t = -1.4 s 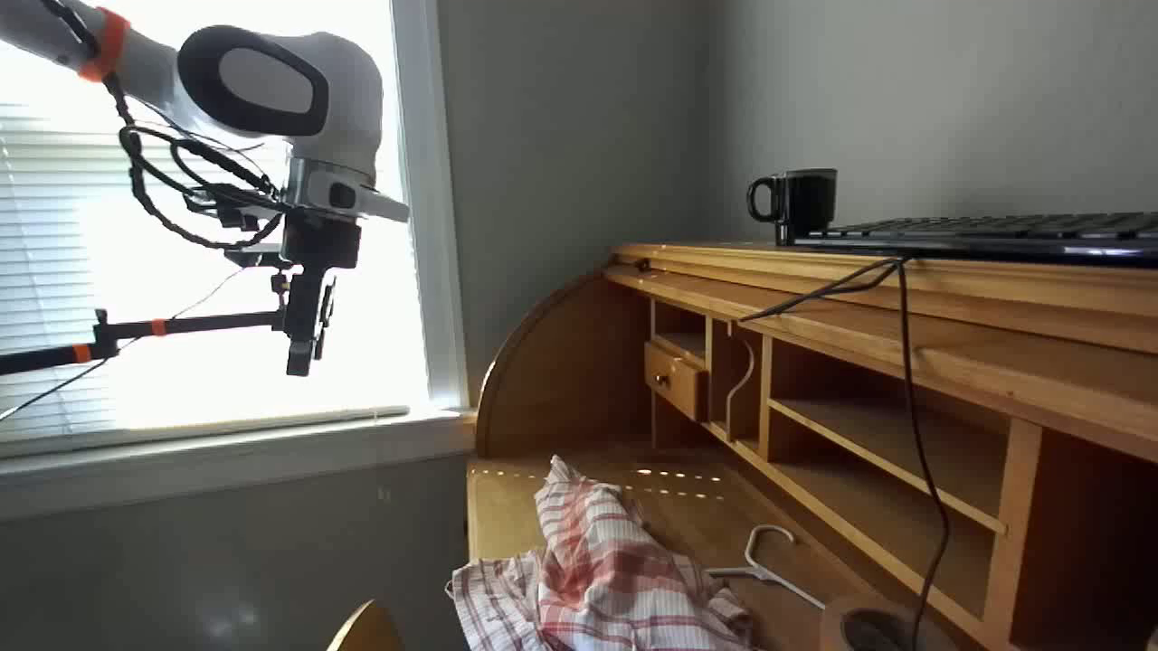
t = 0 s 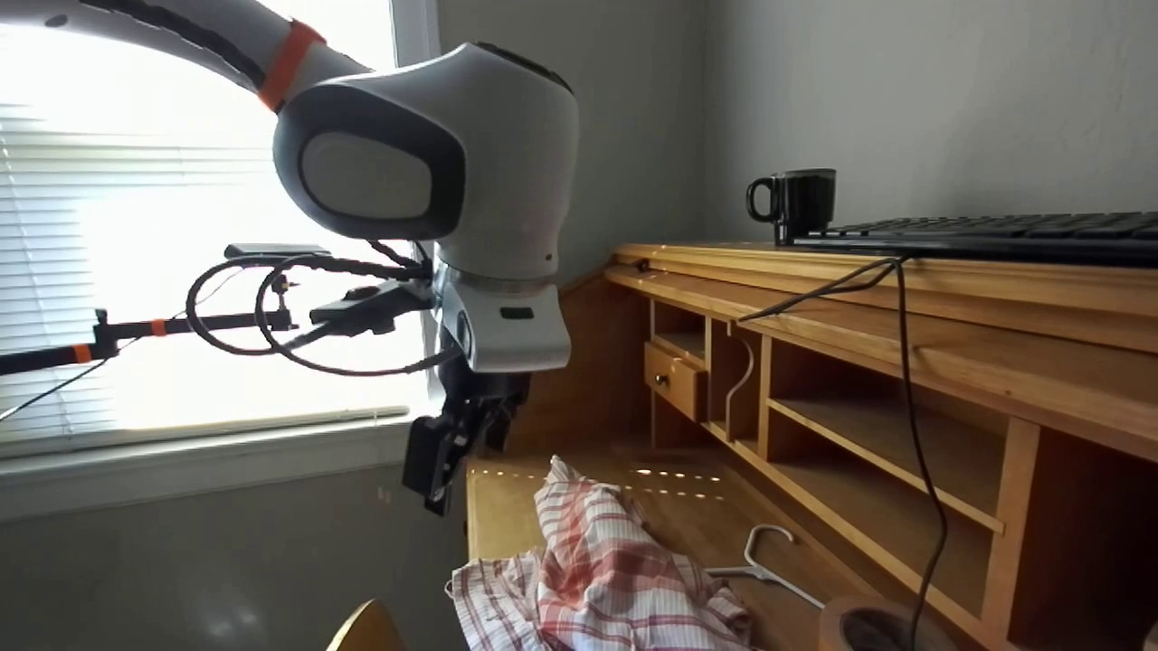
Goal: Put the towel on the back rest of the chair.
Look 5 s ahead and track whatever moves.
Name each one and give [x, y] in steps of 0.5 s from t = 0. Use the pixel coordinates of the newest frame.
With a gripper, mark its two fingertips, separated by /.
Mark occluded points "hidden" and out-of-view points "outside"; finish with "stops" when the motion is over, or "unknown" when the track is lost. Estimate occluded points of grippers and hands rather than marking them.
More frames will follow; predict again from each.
red and white plaid towel: [597, 586] [597, 586] [597, 586] [597, 586] [597, 586] [597, 586] [597, 587] [597, 588] [579, 592] [535, 606] [491, 620]
gripper: [436, 510]/[489, 452] [446, 522]/[500, 463] [490, 609]/[553, 532] outside/[598, 620] outside/[616, 629] outside outside outside outside outside outside

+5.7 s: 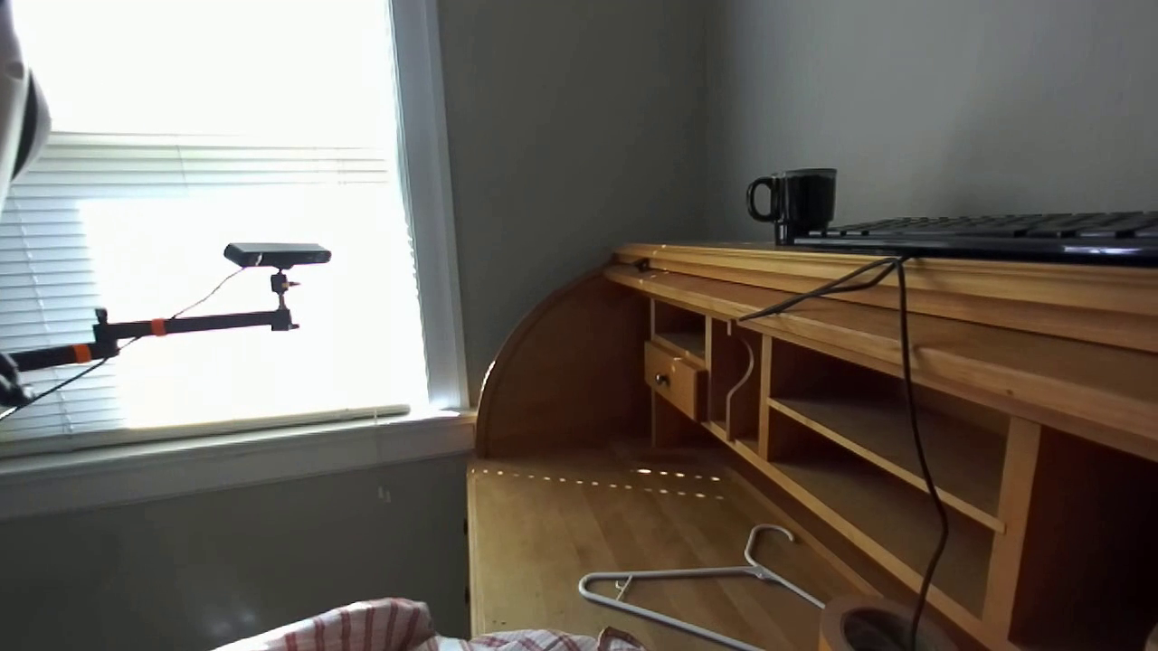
red and white plaid towel: [398, 640] [572, 647] hidden hidden hidden hidden hidden hidden hidden hidden hidden
gripper: outside outside outside outside outside outside outside outside/[212, 623] outside/[267, 574] [235, 617]/[316, 508] [293, 547]/[359, 451]

